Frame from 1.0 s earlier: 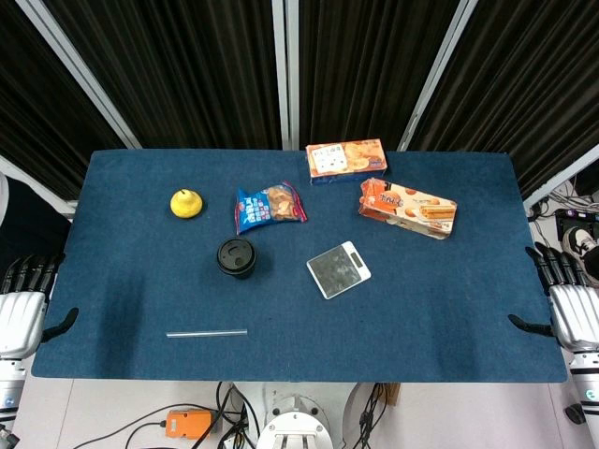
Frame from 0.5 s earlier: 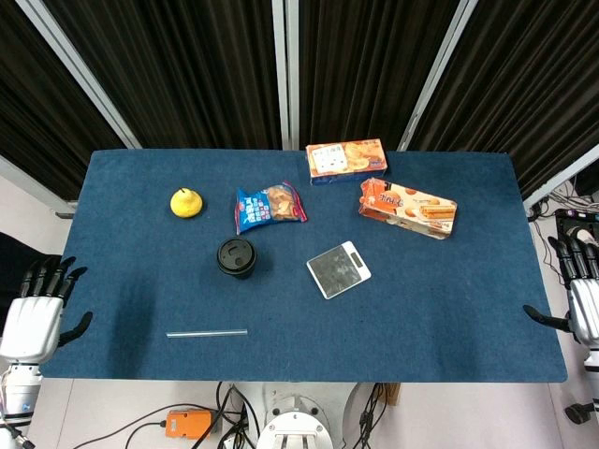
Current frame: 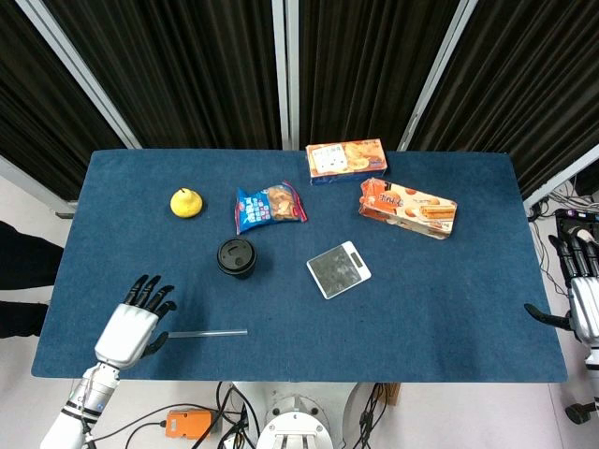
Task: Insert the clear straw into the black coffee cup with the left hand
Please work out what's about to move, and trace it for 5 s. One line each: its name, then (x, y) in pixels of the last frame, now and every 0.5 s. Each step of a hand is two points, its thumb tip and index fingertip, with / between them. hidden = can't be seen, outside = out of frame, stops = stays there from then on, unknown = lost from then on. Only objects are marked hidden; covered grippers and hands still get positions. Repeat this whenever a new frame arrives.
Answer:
clear straw: (207, 333) (207, 333) (207, 333) (205, 332) (193, 318) (190, 271) (214, 225) (231, 234) (232, 239) (236, 244) (241, 255)
left hand: (167, 334)/(174, 305) (200, 340)/(212, 316) (212, 339)/(221, 319) (211, 336)/(219, 319) (201, 320)/(204, 304) (197, 276)/(194, 262) (215, 235)/(210, 218) (230, 239)/(224, 221) (230, 244)/(225, 226) (234, 248)/(230, 230) (232, 254)/(235, 227)
right hand: (526, 305)/(549, 236) (521, 305)/(542, 237) (519, 305)/(540, 238) (519, 306)/(539, 238) (514, 315)/(531, 248) (504, 324)/(514, 257) stops

